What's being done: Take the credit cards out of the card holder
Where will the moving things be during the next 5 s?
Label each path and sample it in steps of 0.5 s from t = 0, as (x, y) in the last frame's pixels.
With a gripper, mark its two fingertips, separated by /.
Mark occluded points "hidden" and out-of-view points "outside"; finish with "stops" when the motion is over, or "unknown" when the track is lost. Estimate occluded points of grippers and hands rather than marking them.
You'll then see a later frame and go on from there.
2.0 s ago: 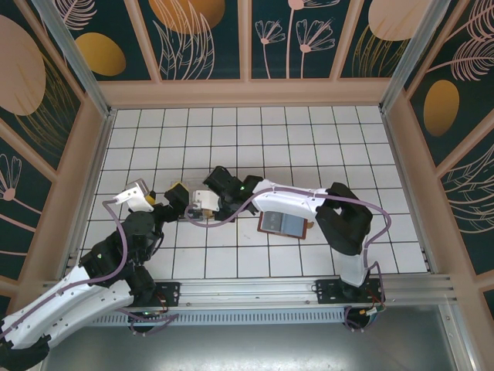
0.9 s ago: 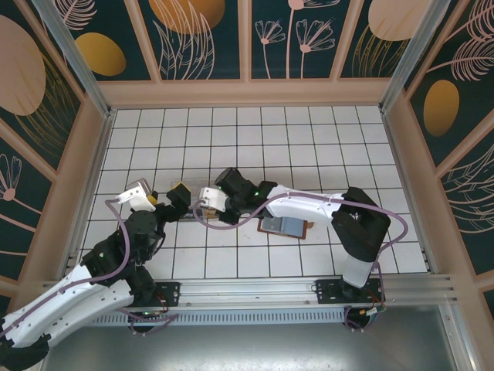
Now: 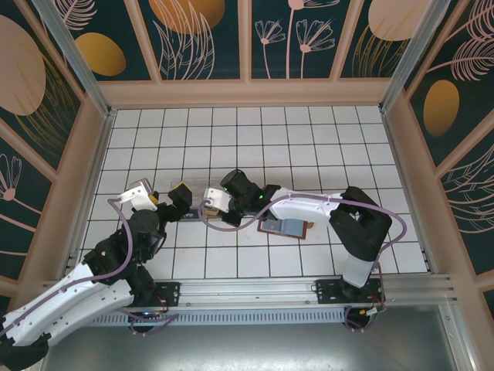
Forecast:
robot's left gripper: (155, 192)/(180, 182) (155, 192)/(180, 183) (156, 192)/(181, 183) (157, 192)/(182, 183) (158, 193)/(183, 183) (158, 193)/(184, 183) (186, 192)/(212, 186) (248, 201)/(263, 200) (262, 216)/(276, 215) (266, 218)/(279, 216) (269, 218)/(283, 217)
robot's right gripper: (218, 211)/(218, 210) (217, 209)/(217, 208) (215, 205)/(215, 205) (217, 206)/(218, 206) (219, 210)/(220, 205) (218, 207)/(220, 201) (257, 186)/(262, 181) (291, 202)/(295, 202) (303, 222)/(305, 223) stops

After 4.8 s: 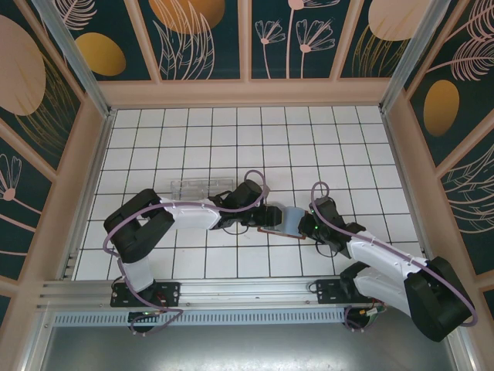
brown card holder with blue sleeves: (283, 221) (283, 221) (284, 221) (284, 221) (284, 221) (285, 221) (287, 221) (289, 221) (290, 221) stops
black VIP card: (272, 220) (272, 220) (273, 219) (273, 219) (273, 219) (274, 219) (276, 219) (278, 220) (280, 220) stops
robot's left gripper: (268, 219)/(281, 218) (269, 218)/(287, 217) (264, 212)/(286, 213) (271, 211)/(288, 211) (265, 213)/(284, 213) (267, 217)/(285, 218) (271, 218)/(289, 219) (273, 218)/(293, 219) stops
robot's right gripper: (301, 223)/(304, 224) (301, 223)/(304, 224) (307, 215)/(312, 217) (305, 205)/(310, 207) (301, 216)/(307, 218) (301, 220)/(307, 222) (301, 220)/(306, 222) (300, 220)/(306, 222) (302, 215)/(311, 219) (298, 208)/(309, 213) (299, 211)/(310, 216)

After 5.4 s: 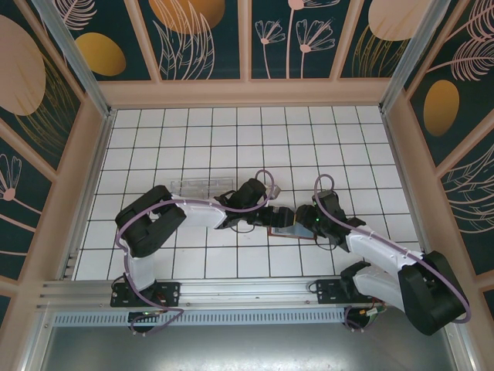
robot's left gripper: (277, 220)/(295, 220) (280, 218)/(298, 218) (283, 213)/(300, 212) (286, 212)/(302, 212) (288, 221)/(304, 221) (304, 218)/(319, 219) (313, 228)/(324, 229) (309, 227)/(319, 229) (297, 215)/(303, 216) (290, 213)/(290, 213) (287, 216)/(287, 216)
robot's right gripper: (298, 214)/(308, 219) (299, 211)/(311, 218) (299, 206)/(313, 216) (301, 204)/(314, 216) (310, 205)/(323, 217) (321, 204)/(335, 216) (330, 198)/(344, 210) (316, 202)/(321, 205) (312, 218)/(312, 218) (303, 215)/(305, 216) (298, 215)/(301, 217)

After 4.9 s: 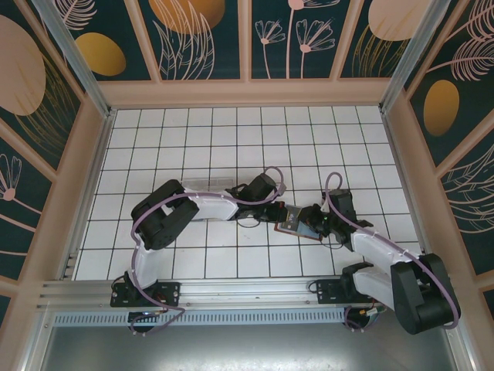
black VIP card: (290, 218) (290, 219) (291, 219) (295, 219) (299, 219) (301, 212) (299, 202) (287, 190) (283, 188) (273, 188) (255, 185)
robot's left gripper: (287, 216)/(287, 216) (285, 216)/(285, 216) (284, 216)/(284, 216) (283, 217)/(283, 217) (282, 217)/(283, 217) (283, 216)/(283, 216) (275, 187)/(283, 187) (273, 185)/(278, 185) (277, 185)/(280, 185) (280, 186)/(280, 186) (251, 183)/(251, 183)
robot's right gripper: (298, 215)/(301, 217) (298, 217)/(301, 219) (298, 217)/(300, 219) (298, 217)/(298, 218) (306, 218)/(306, 218) (315, 213)/(315, 213) (307, 198)/(308, 198) (297, 188)/(297, 188) (294, 187)/(294, 187) (292, 187)/(296, 187) (286, 182)/(300, 180)

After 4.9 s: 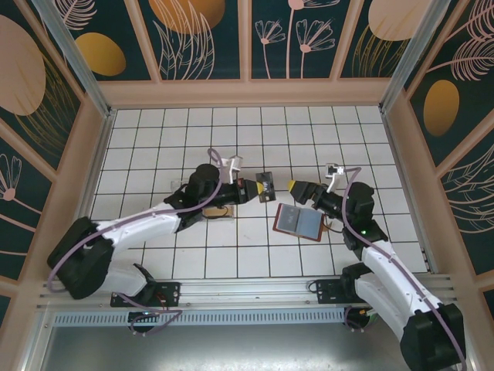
black VIP card: (266, 187) (215, 176) hidden hidden hidden hidden hidden hidden hidden hidden (190, 213)
robot's left gripper: (261, 185)/(261, 185) (211, 179)/(212, 179) (200, 191)/(200, 192) (183, 211)/(183, 211) (185, 214)/(185, 214) (187, 216)/(187, 217) (188, 216)/(188, 217) (186, 212)/(187, 219) (183, 204)/(184, 212) (191, 171)/(204, 195) (197, 152)/(226, 166)
robot's right gripper: (290, 183)/(303, 182) (277, 184)/(294, 181) (289, 181)/(306, 177) (288, 183)/(306, 179) (289, 183)/(306, 180) (288, 185)/(306, 182) (288, 185)/(306, 182) (288, 185)/(306, 182) (288, 185)/(306, 182) (287, 185)/(305, 183) (292, 178)/(313, 182)

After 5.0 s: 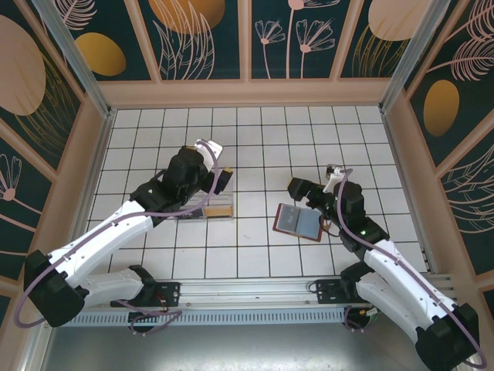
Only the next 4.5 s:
robot's left gripper: (196, 152)/(224, 167) (241, 180)/(258, 182) (273, 210)/(286, 211) (278, 216)/(290, 217) (280, 218)/(292, 220) (279, 216)/(291, 218) (280, 217)/(292, 219) (281, 220)/(293, 222) (285, 221)/(299, 223) (284, 220)/(303, 222)
robot's right gripper: (291, 180)/(312, 183) (302, 194)/(315, 199) (309, 216)/(322, 224) stops

